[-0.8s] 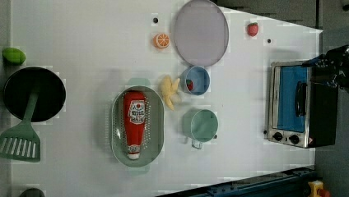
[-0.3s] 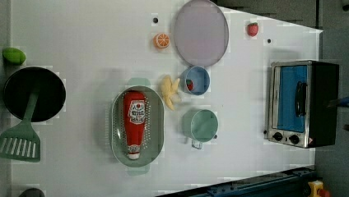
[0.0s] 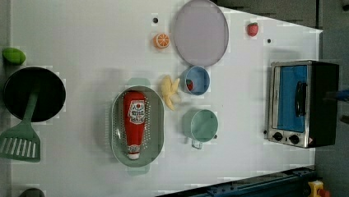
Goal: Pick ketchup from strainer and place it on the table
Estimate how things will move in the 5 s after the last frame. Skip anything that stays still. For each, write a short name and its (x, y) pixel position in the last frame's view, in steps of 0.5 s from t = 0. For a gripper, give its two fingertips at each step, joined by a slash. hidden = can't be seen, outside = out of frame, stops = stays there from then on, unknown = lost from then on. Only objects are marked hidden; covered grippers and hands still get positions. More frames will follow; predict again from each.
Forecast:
red plush ketchup bottle: (135, 122) (135, 122) (135, 122) (135, 122) (135, 122) (137, 122) (139, 122) (142, 122) (160, 121) (191, 111) (218, 102)
black robot gripper: (323, 97)/(330, 96) (225, 101)/(233, 99) (168, 131)/(175, 134) (139, 138)/(149, 141) (129, 130)/(146, 131) (129, 127)/(144, 127) (131, 125)/(143, 125) (132, 123)/(142, 123) (149, 122)/(158, 122) (180, 112)/(189, 112) (208, 103)/(217, 102)

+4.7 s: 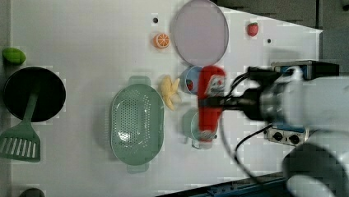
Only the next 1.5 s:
red plush ketchup bottle: (210, 102) (224, 102) (239, 103) (254, 104)
black robot gripper: (199, 103)/(208, 102) (215, 102)/(224, 102) (231, 102)/(240, 101) (247, 101)/(256, 101)

